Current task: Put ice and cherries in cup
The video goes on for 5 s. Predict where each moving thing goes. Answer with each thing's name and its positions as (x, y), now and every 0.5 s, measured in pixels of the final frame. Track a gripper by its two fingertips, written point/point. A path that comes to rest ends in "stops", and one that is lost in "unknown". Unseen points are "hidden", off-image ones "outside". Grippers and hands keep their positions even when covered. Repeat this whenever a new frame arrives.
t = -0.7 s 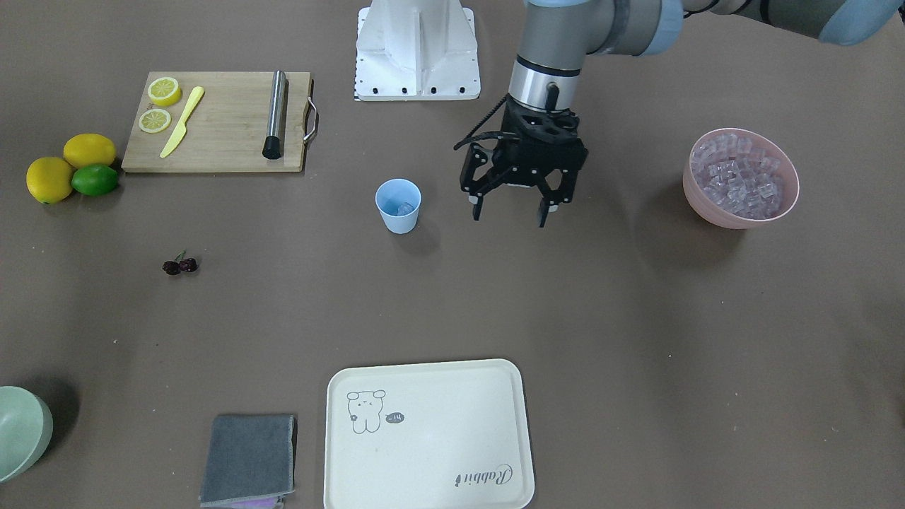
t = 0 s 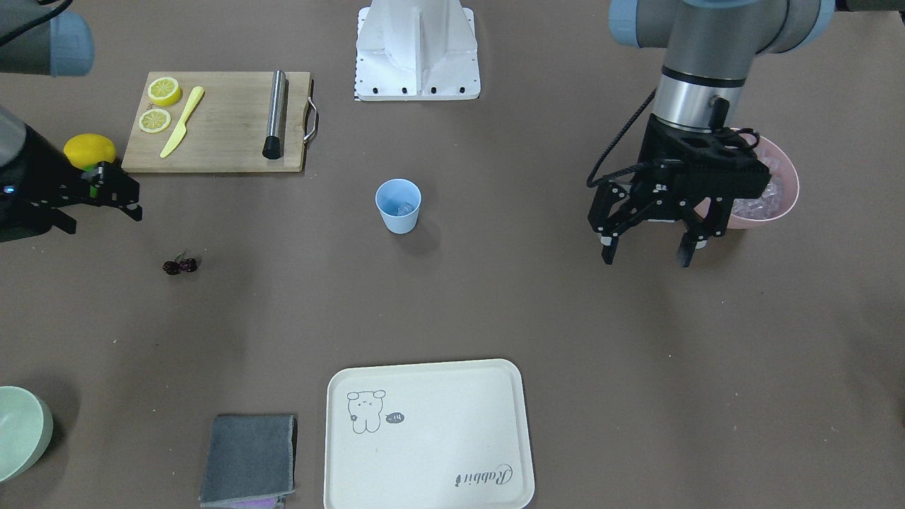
pair of dark cherries: (181, 264) (181, 264) (181, 264) (181, 264) (182, 266) (184, 269) (214, 256) (254, 237) (299, 213) (362, 176) (385, 185)
robot's left gripper: (693, 265)/(624, 263) (718, 262)/(651, 262) (720, 254)/(653, 252) (719, 252)/(652, 250) (718, 253)/(652, 251) (720, 251)/(653, 250) (720, 250)/(654, 249) (718, 250)/(652, 248) (709, 247)/(645, 244) (714, 249)/(650, 248) (718, 253)/(655, 253)
robot's right gripper: (153, 220)/(91, 233) (191, 252)/(135, 272) (204, 246)/(157, 277) (192, 252)/(145, 283) (193, 256)/(149, 284) (185, 266)/(172, 274) (191, 261)/(183, 266) (233, 246)/(225, 251) (290, 192)/(283, 197) (369, 156)/(362, 161) (396, 169)/(389, 174)

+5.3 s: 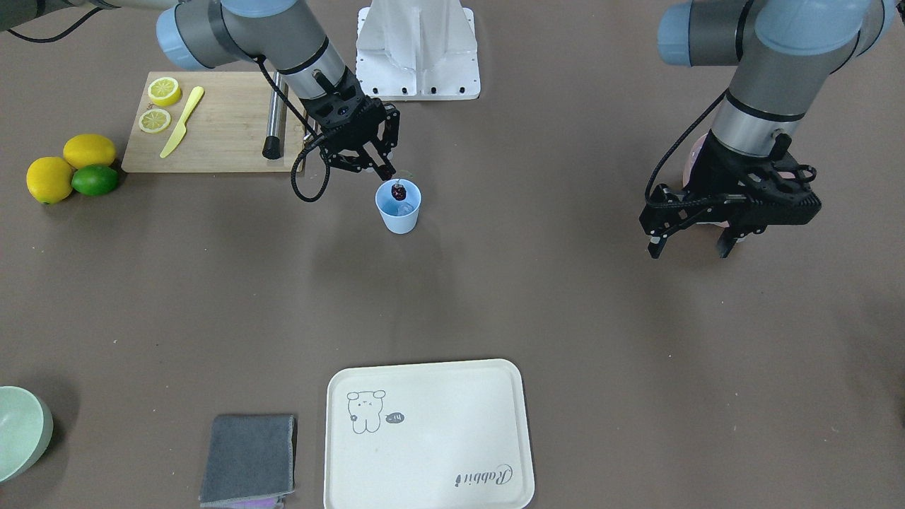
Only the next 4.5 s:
robot's left gripper: (718, 253)/(655, 253) (714, 253)/(652, 253) (716, 251)/(654, 250) (784, 239)/(719, 234) outside/(897, 205) outside outside outside outside outside
robot's right gripper: (394, 175)/(388, 180) (395, 178)/(387, 184) (408, 166)/(369, 190) (333, 182)/(279, 204) (160, 207)/(102, 221) outside outside outside stops

